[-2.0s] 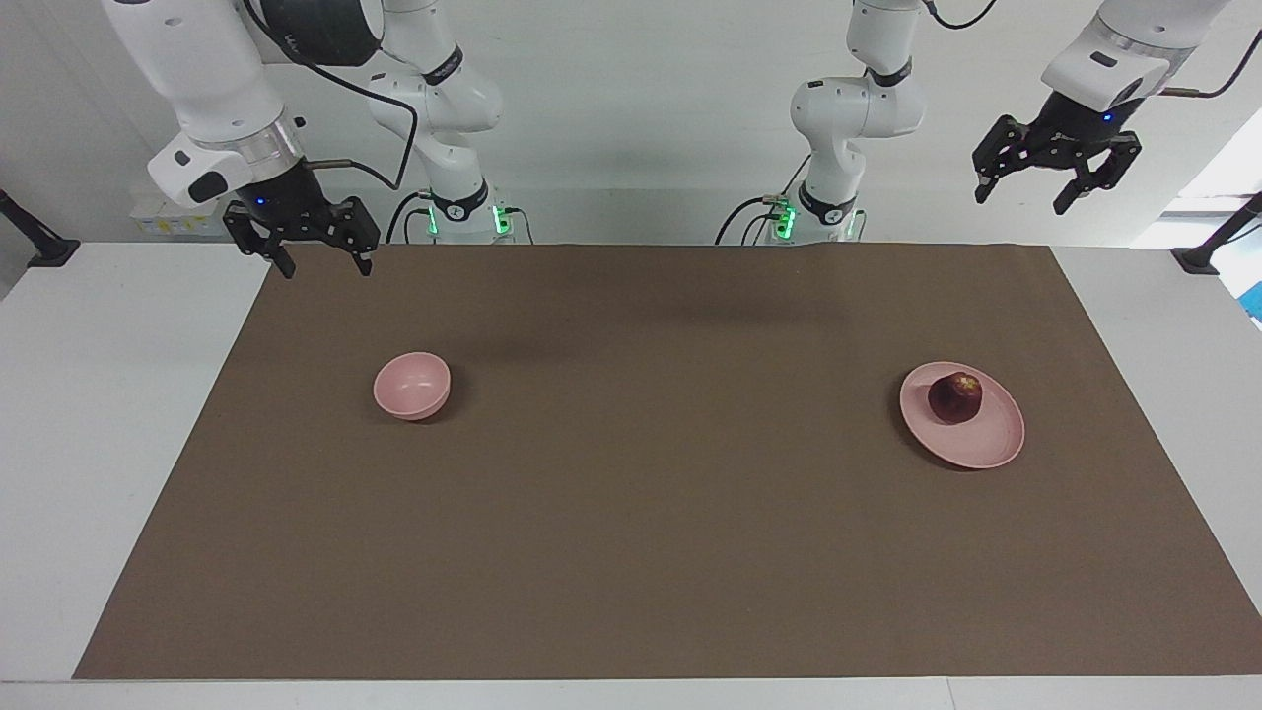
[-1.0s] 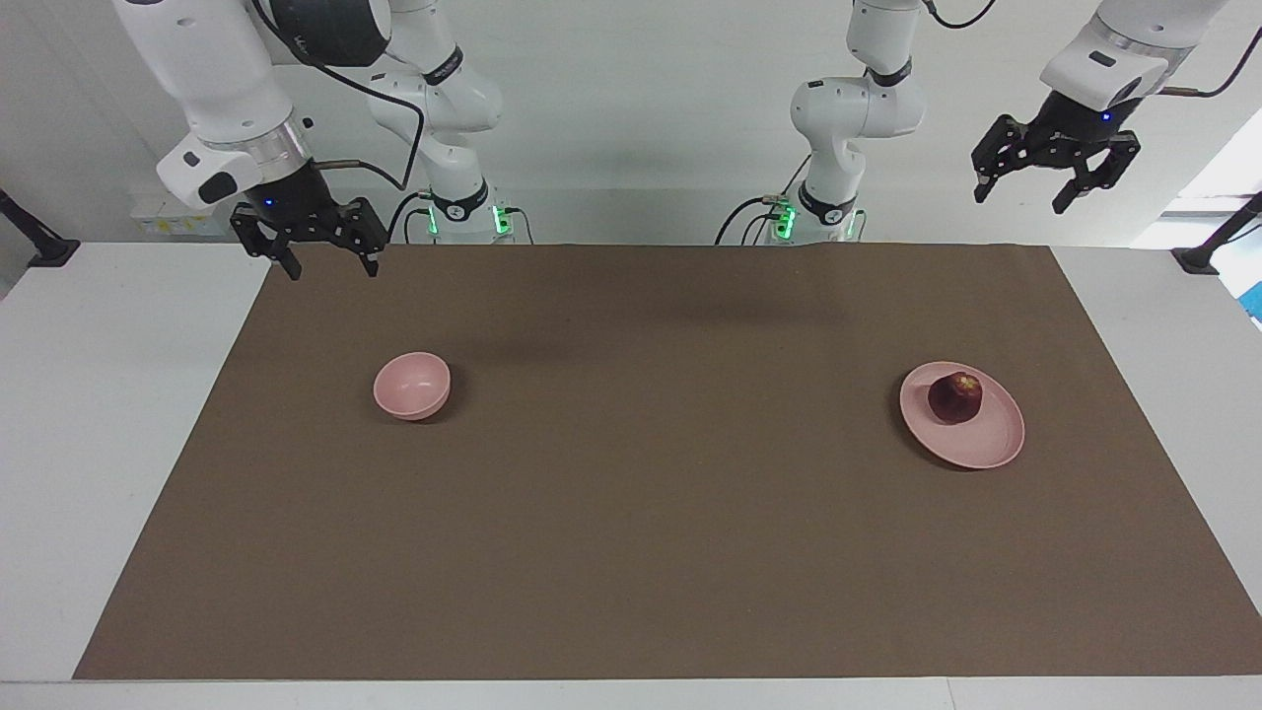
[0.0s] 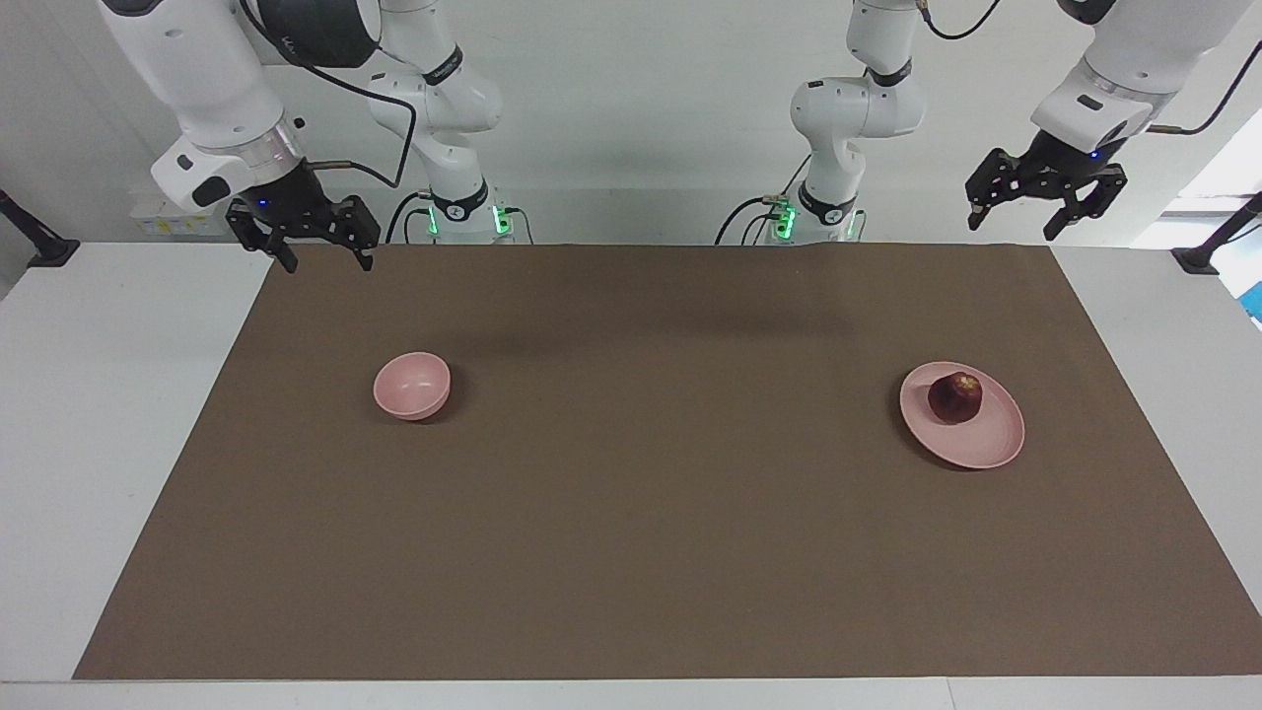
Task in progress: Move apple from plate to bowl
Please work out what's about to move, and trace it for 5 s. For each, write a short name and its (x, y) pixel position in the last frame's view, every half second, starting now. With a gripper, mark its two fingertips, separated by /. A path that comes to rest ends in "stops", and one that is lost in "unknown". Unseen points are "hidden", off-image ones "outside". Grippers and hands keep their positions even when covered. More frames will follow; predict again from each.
dark red apple: (954, 396) (954, 396) (954, 396) (954, 396) (956, 397) (961, 386) (913, 355) (797, 328) (710, 303) (684, 302) (684, 302)
robot's left gripper: (977, 225)/(1048, 234) (983, 285)/(1048, 289) (978, 337)/(1039, 339) (954, 388)/(1010, 389) (945, 396)/(995, 397) (956, 393)/(991, 394) (914, 348)/(946, 354) (789, 321)/(813, 333) (705, 295)/(727, 309) (689, 293)/(710, 306) (689, 294)/(711, 307)
robot's right gripper: (295, 267)/(366, 265) (288, 266)/(357, 266) (288, 266)/(357, 266) (293, 266)/(362, 265) (295, 265)/(364, 264) (307, 266)/(376, 263) (359, 256)/(421, 246) (458, 258)/(515, 245) (538, 281)/(584, 281) (608, 274)/(640, 299) (641, 278)/(660, 316)

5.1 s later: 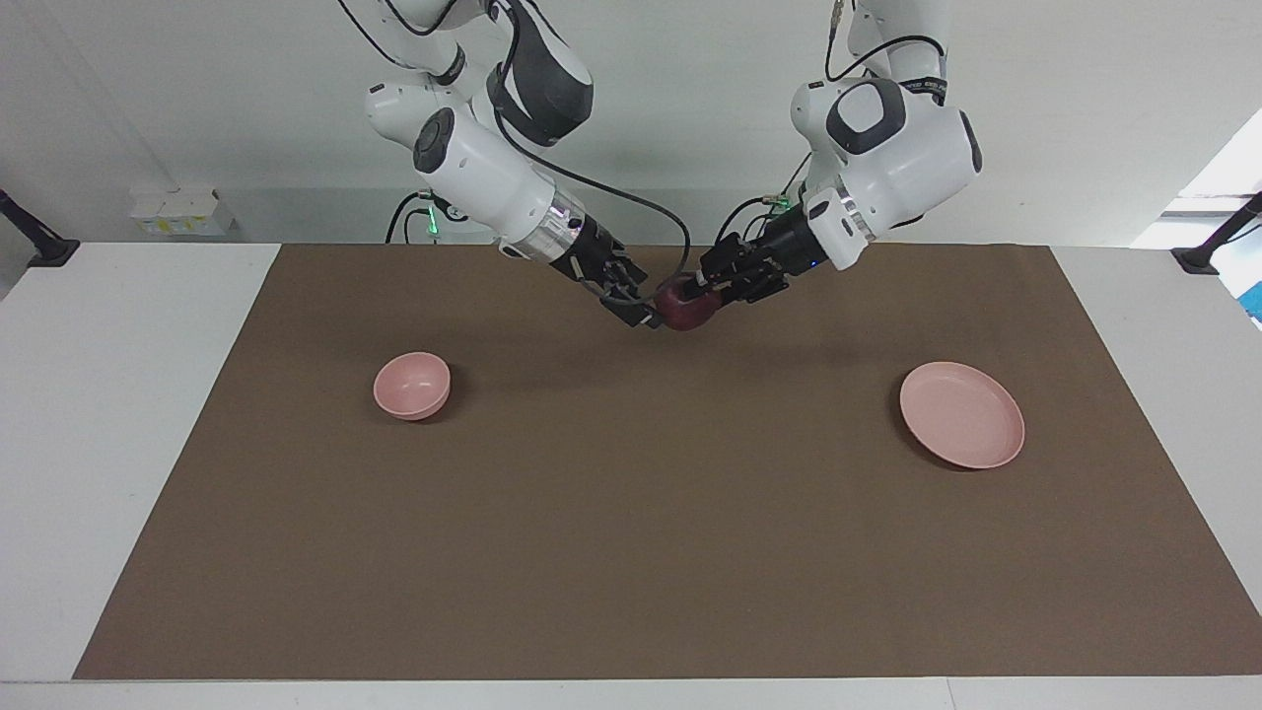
dark red apple: (684, 302) (682, 300) (682, 300) (682, 300) (669, 306) (608, 317) (521, 334) (436, 359) (404, 370) (408, 385) (410, 385)
robot's left gripper: (687, 293)/(708, 305) (682, 292)/(704, 303) (681, 293)/(704, 304) (681, 294)/(704, 305) (684, 294)/(721, 308) (717, 312)/(768, 326) (799, 341)/(859, 344) (882, 304)/(951, 310) (909, 281)/(980, 290) (908, 269)/(979, 277) (928, 253)/(1000, 261)
robot's right gripper: (643, 281)/(658, 321) (651, 294)/(664, 336) (673, 283)/(689, 319) (675, 286)/(688, 318) (665, 293)/(679, 322) (594, 305)/(615, 330) (504, 327)/(536, 341) (406, 362)/(447, 367) (386, 370)/(427, 371) (385, 376)/(434, 378) (350, 355)/(411, 357)

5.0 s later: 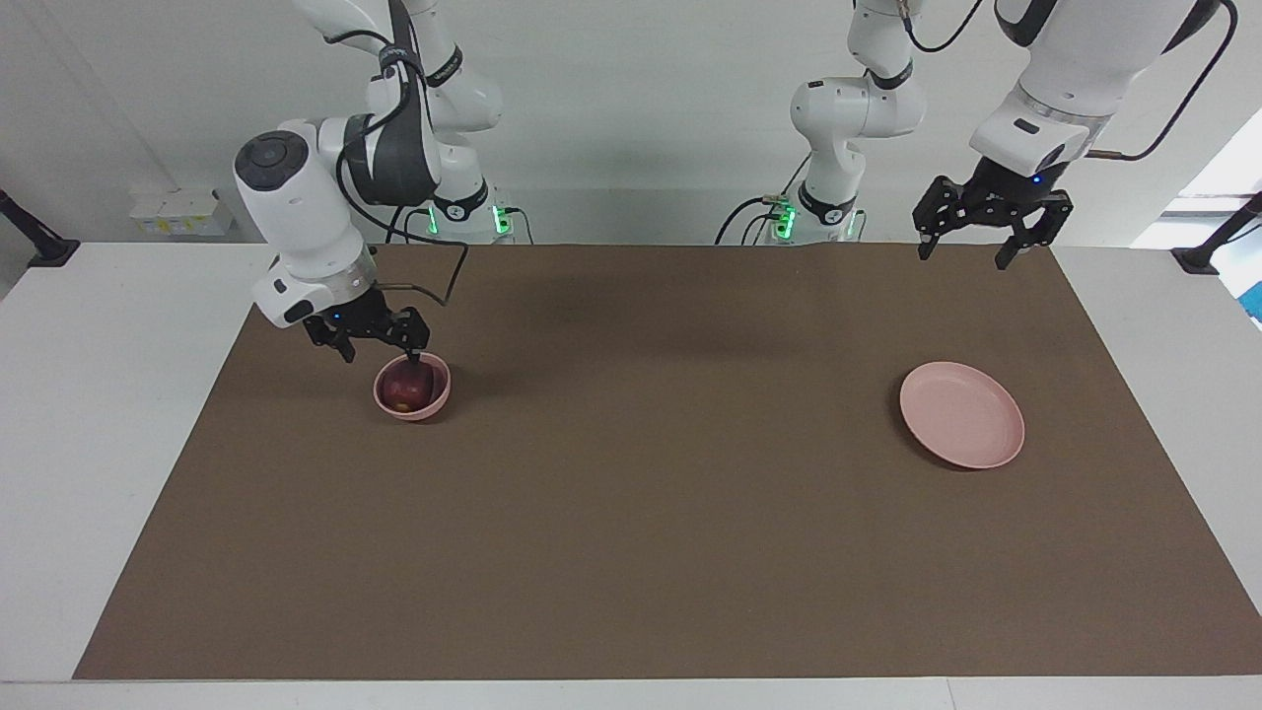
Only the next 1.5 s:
robot's left gripper: (928, 253)/(1000, 261) (944, 239)/(1018, 247) stops
robot's right gripper: (351, 355)/(412, 357) (315, 301)/(383, 304) (302, 275)/(373, 278) (296, 271)/(367, 275)

